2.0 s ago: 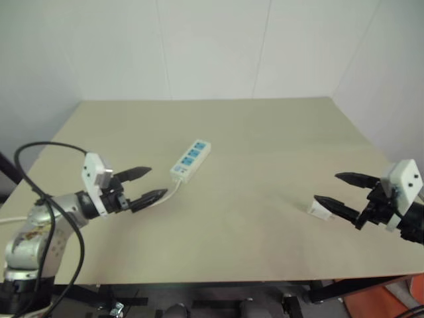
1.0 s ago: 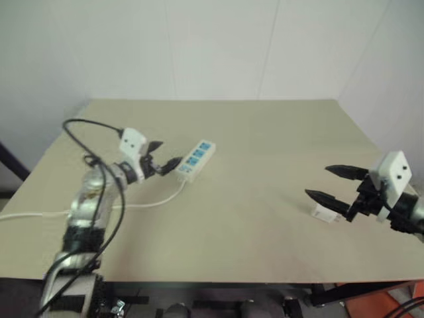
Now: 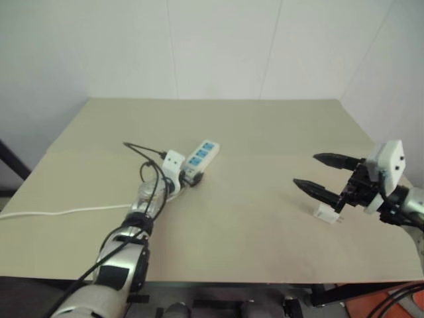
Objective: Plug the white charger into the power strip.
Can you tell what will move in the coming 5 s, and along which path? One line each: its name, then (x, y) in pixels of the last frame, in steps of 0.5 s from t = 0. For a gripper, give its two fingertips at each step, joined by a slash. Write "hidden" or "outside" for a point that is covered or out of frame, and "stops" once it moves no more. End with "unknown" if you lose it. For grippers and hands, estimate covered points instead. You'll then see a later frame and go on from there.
white power strip with blue sockets: (199, 161) (222, 178) (246, 205) (253, 219) (256, 219) (256, 219) (255, 222) (253, 224) (251, 225) (250, 225) (247, 225)
white charger: (327, 213) (328, 214) (329, 214) (330, 214) (330, 215) (329, 214) (323, 207) (286, 184) (241, 194) (232, 205) (230, 207)
left gripper: (185, 166)/(203, 173) (202, 177)/(217, 191) (223, 195)/(233, 217) (230, 205)/(235, 230) (233, 205)/(239, 230) (233, 206)/(239, 231) (232, 208)/(238, 233) (230, 209)/(235, 234) (228, 209)/(232, 236) (227, 210)/(231, 236) (224, 210)/(230, 236)
right gripper: (313, 156)/(293, 180) (313, 150)/(292, 174) (313, 145)/(291, 170) (319, 165)/(301, 186) (325, 192)/(314, 210) (321, 203)/(312, 220) (314, 198)/(306, 212) (281, 174)/(271, 185) (235, 183)/(229, 191) (226, 195)/(220, 205) (224, 197)/(218, 208)

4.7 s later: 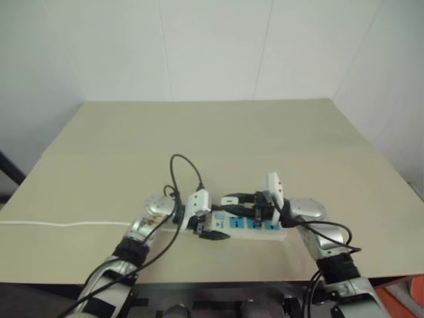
white power strip with blue sockets: (248, 225) (247, 225) (245, 225) (245, 226) (243, 226) (239, 225) stops
left gripper: (225, 210)/(231, 237) (224, 210)/(229, 236) (222, 210)/(228, 236) (222, 211)/(227, 237) (221, 212)/(226, 238) (217, 211)/(222, 237) (215, 211)/(220, 237) stops

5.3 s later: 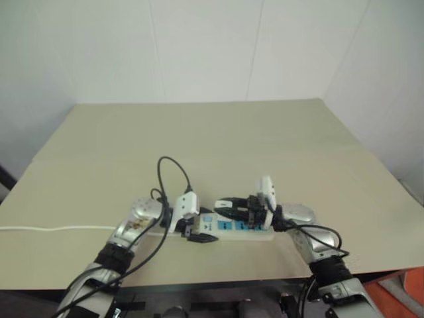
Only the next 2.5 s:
right gripper: (218, 199)/(214, 209) (219, 203)/(216, 214) (215, 206)/(212, 217) (215, 205)/(212, 221) (220, 204)/(218, 227) (235, 203)/(233, 229)

